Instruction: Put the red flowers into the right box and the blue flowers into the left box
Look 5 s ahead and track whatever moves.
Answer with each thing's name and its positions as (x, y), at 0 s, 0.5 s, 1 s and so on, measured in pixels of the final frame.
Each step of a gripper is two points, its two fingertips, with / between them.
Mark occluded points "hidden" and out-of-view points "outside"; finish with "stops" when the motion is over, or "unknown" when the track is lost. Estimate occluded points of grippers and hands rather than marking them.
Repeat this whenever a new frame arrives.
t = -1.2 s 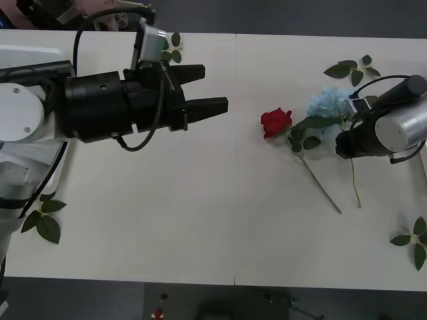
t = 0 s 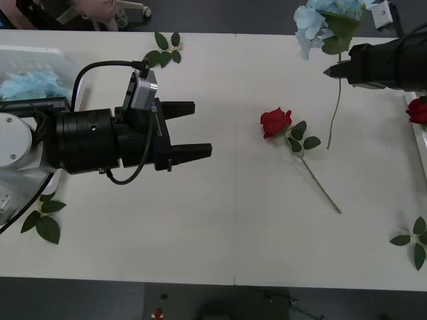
blue flower with stem: (331, 35) (274, 24) (239, 13) (224, 12) (212, 13) (93, 32) (8, 61) (15, 99) (16, 107) stops
left gripper: (194, 107)/(211, 150) (194, 107)/(211, 144) (221, 99)/(239, 122) (223, 98)/(234, 112) (216, 100)/(219, 105) outside outside outside outside (145, 92)/(165, 122) (162, 94)/(181, 129)
right gripper: (330, 69)/(330, 73) (275, 63)/(275, 66) (241, 51)/(241, 54) (235, 49)/(234, 50) (234, 50)/(232, 48) (244, 83)/(242, 83) (261, 116)/(257, 120) (281, 138)/(276, 145) (293, 151)/(286, 160) (298, 157)/(290, 167) outside

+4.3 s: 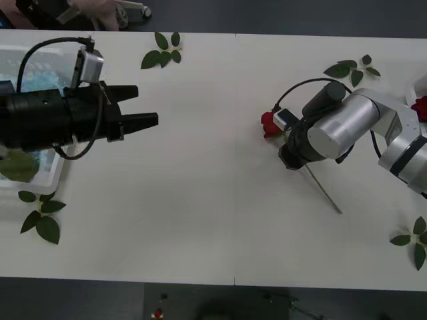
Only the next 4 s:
left gripper: (138, 91)/(158, 119) (155, 93)/(175, 126) (172, 95)/(191, 134) (185, 96)/(204, 139) stops
right gripper: (298, 157)/(290, 167) outside outside outside outside outside (388, 76)/(382, 85) (319, 76)/(317, 106) (270, 99)/(273, 132)

